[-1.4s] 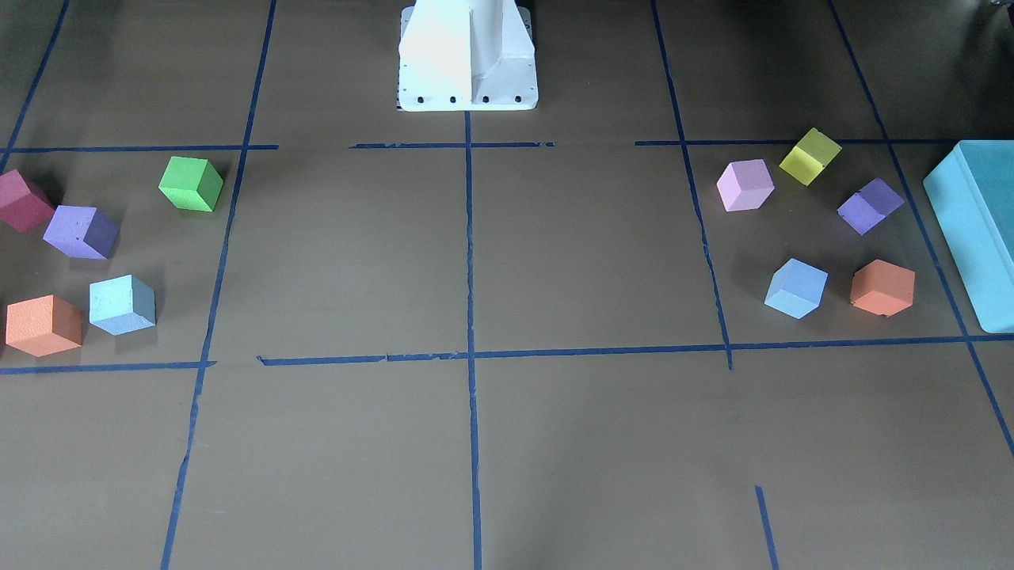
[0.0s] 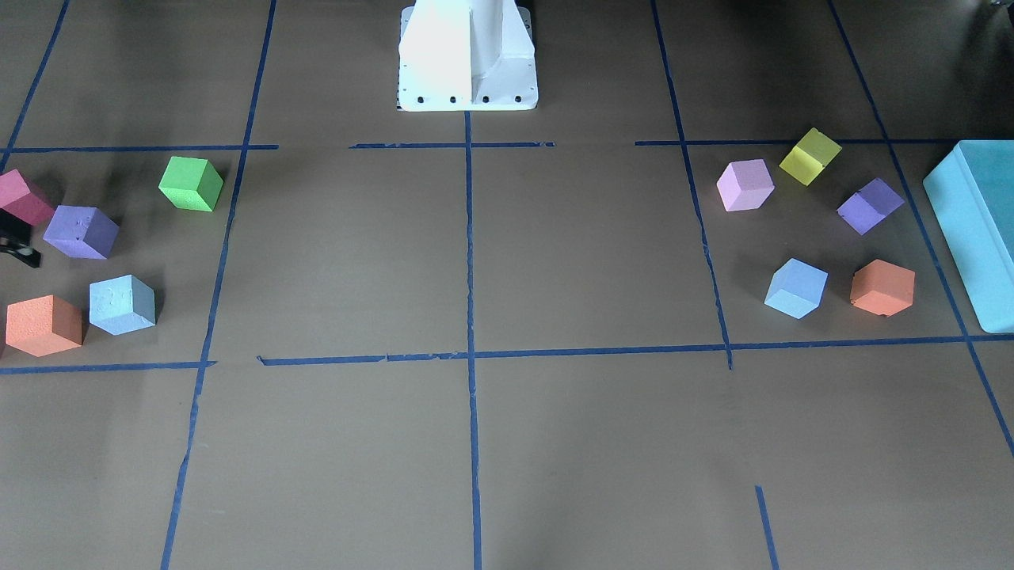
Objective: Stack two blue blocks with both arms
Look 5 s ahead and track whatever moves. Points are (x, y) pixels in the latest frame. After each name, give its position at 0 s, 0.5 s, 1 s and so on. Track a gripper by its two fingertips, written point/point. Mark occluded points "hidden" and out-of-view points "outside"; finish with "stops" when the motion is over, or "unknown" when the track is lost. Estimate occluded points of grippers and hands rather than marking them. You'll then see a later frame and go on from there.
light blue block: (122, 304) (122, 304) (122, 304) (122, 304) (214, 306) (316, 309) (393, 307) (429, 298) (465, 290) stops
robot's right gripper: (37, 263)/outside (123, 288)/(59, 302) (141, 292)/(79, 306) (145, 295)/(85, 308) (155, 306)/(118, 315) (278, 312)/(241, 317) (448, 294)/(414, 294) (488, 280)/(454, 279) (507, 275)/(451, 274) (464, 265)/(399, 265) (248, 277)/(172, 289)

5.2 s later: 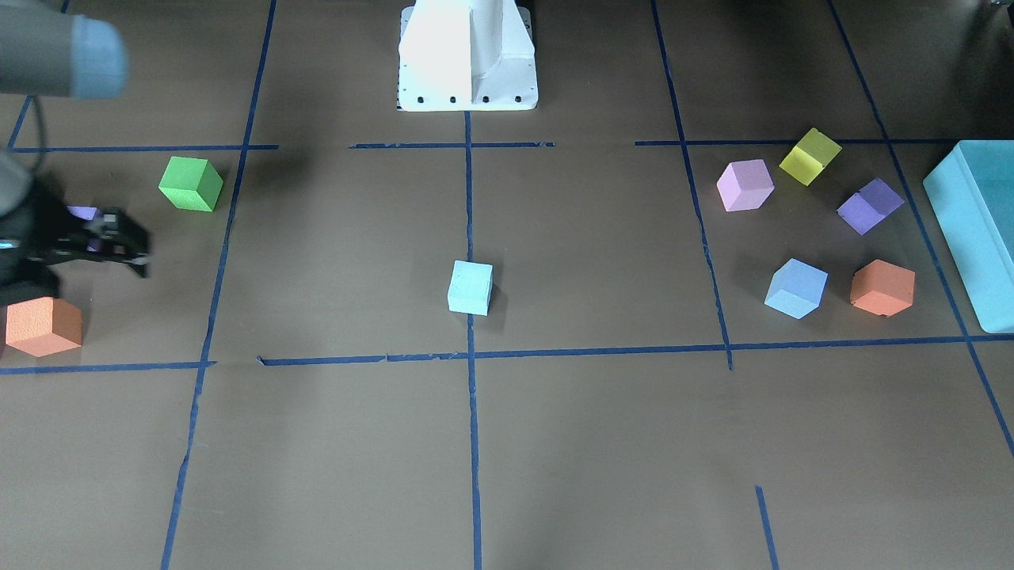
light blue block: (795, 288) (795, 288) (795, 288) (795, 288) (795, 288) (792, 290) (789, 293) (751, 295) (610, 295) hidden hidden
robot's left gripper: outside outside/(995, 195) (950, 244)/(887, 222) (857, 293)/(801, 270) (837, 305)/(784, 282) (828, 302)/(777, 281) (818, 302)/(776, 283) (784, 302)/(753, 291) (638, 293)/(604, 287) (506, 290)/(471, 286) (484, 279)/(450, 274)
robot's right gripper: (144, 271)/(64, 290) outside outside outside stops

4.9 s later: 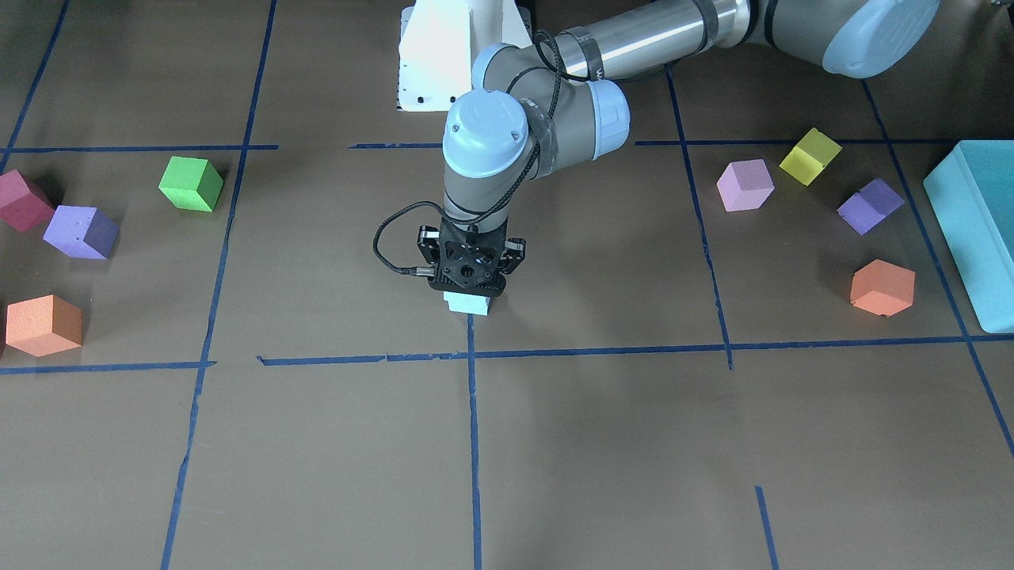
robot's left gripper: (484, 280)/(450, 275) (485, 278)/(451, 273) (497, 277)/(442, 269) (500, 257)/(439, 248) (626, 252)/(565, 238) (882, 250)/(817, 224) outside/(1003, 187) outside stops

